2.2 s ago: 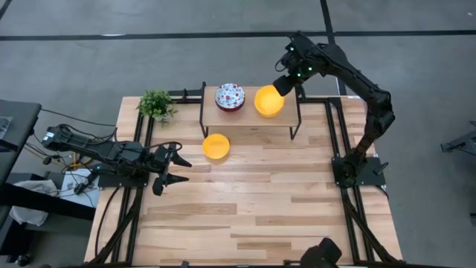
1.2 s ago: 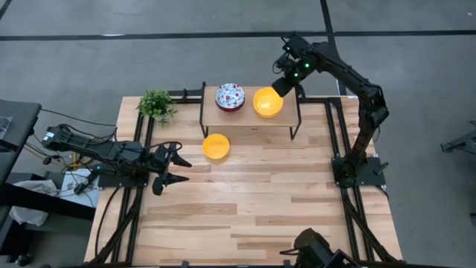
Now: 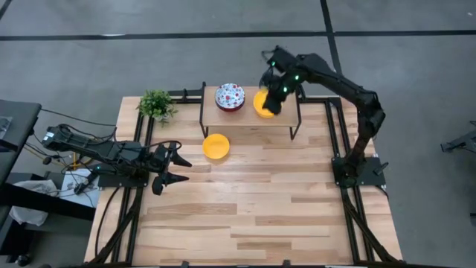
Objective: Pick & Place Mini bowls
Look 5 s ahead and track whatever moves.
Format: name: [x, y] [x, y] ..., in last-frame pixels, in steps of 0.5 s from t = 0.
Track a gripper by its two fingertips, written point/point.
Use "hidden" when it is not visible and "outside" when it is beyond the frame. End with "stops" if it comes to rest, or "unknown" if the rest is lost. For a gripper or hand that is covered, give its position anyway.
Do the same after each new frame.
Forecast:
robot's left gripper: [193, 167]/[189, 179] [193, 166]/[189, 178] [192, 163]/[187, 175] [201, 158]/[199, 168] [214, 158]/[217, 161] [214, 145]/[219, 145] [209, 150]/[215, 149] [201, 154]/[209, 152] [203, 155]/[211, 153] [203, 158]/[210, 155] [206, 157]/[207, 156]
robot's right gripper: [262, 108]/[262, 108] [262, 144]/[262, 144] [277, 139]/[277, 139] [293, 136]/[293, 136] [305, 133]/[305, 133] [305, 133]/[305, 133] [305, 131]/[305, 131] stops

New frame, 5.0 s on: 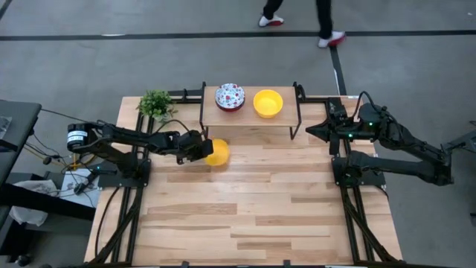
yellow plastic bowl: [216, 152] [219, 152] [227, 122] [237, 94] [243, 82] [244, 82] [245, 82] [247, 82] [249, 82] [251, 88] [263, 89]
robot's left gripper: [206, 157]/[207, 156] [213, 157]/[213, 157] [219, 120]/[219, 120] [226, 87]/[226, 87] [233, 77]/[233, 77] [231, 74]/[231, 74] [233, 74]/[233, 74] [234, 77]/[234, 77] [235, 78]/[235, 78] [234, 77]/[240, 82] [213, 70]/[224, 79]
robot's right gripper: [305, 130]/[305, 130] [303, 130]/[303, 130] [284, 134]/[284, 134] [278, 110]/[279, 107] [265, 96]/[269, 91] [260, 93]/[266, 86] [254, 93]/[262, 85] [258, 86]/[262, 83] [263, 83]/[263, 83] [262, 85]/[262, 85] [274, 80]/[274, 80]

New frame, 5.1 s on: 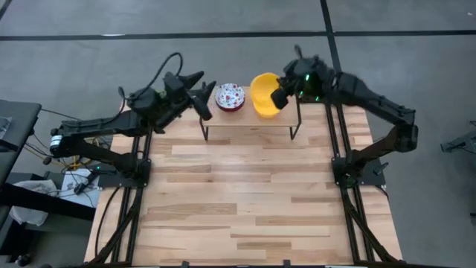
yellow plastic bowl: [266, 89] [277, 87] [272, 89] [271, 92] [271, 93] [270, 95] [268, 99] [268, 101] stops
robot's left gripper: [208, 72]/[218, 81] [203, 102]/[210, 113] [204, 128]/[207, 142] [197, 134]/[198, 147] stops
robot's right gripper: [276, 81]/[276, 81] [286, 80]/[286, 80] [281, 83]/[281, 83] [279, 86]/[279, 86] [278, 87]/[278, 87] [276, 88]/[276, 88] [276, 91]/[276, 91] [275, 92]/[277, 91] [275, 84]/[278, 81] [293, 73]/[296, 69] [304, 76]/[306, 71]

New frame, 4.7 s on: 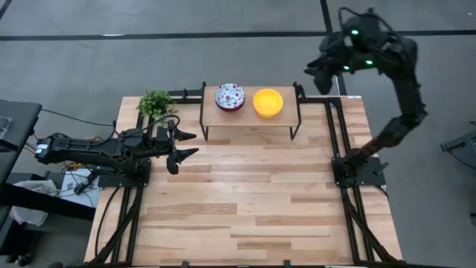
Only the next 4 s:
robot's left gripper: [198, 136]/[199, 149] [198, 136]/[199, 149] [198, 137]/[199, 149] [198, 136]/[199, 149] [194, 139]/[195, 151] [185, 140]/[185, 152] stops
robot's right gripper: [303, 72]/[305, 67] [295, 82]/[296, 77] [295, 114]/[296, 109] [309, 130]/[309, 125] [319, 138]/[318, 134] [311, 141]/[310, 137] [301, 146]/[301, 142] [298, 147]/[298, 143] [297, 149]/[297, 144]

